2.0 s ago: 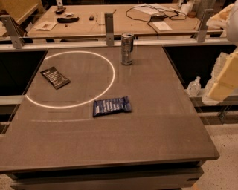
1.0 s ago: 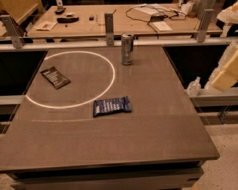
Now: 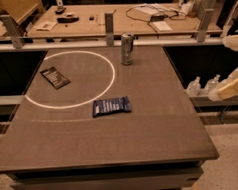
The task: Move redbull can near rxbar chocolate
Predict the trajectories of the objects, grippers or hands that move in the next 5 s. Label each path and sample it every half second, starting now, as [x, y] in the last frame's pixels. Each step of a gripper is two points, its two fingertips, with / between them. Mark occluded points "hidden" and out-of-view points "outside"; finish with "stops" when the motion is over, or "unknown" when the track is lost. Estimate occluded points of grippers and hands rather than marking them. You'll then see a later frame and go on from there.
robot gripper: [211, 96]/[224, 41] [204, 93]/[217, 44] [199, 89]/[212, 45] [190, 80]/[202, 44] [183, 71]/[196, 42] [178, 67]/[190, 42] [169, 67]/[183, 43] [156, 63]/[176, 44] [146, 62]/[169, 45] [140, 62]/[163, 46] [133, 61]/[156, 47]

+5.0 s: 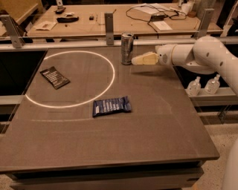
silver Red Bull can: [127, 49] [127, 49] [127, 49] [127, 49] [127, 49] [127, 48] [125, 46] [118, 45] [111, 45] [105, 47] [99, 50]
robot gripper: [133, 61]/[156, 47] [126, 58]/[149, 46] [119, 55]/[142, 44] [116, 54]/[135, 42] [115, 51]/[123, 45] [116, 50]/[124, 44] [115, 48]/[122, 42] [107, 48]/[115, 41] [100, 49]/[108, 42] [94, 51]/[101, 44] [87, 54]/[94, 47]

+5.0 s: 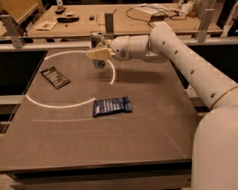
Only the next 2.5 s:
silver Red Bull can: [99, 50] [90, 52] [83, 55] [78, 58] [74, 62] [72, 65]
robot gripper: [87, 54]/[94, 47] [78, 56]/[86, 49] [72, 59]/[79, 52] [67, 63]/[74, 55] [63, 68]/[70, 59] [60, 71]/[67, 62]

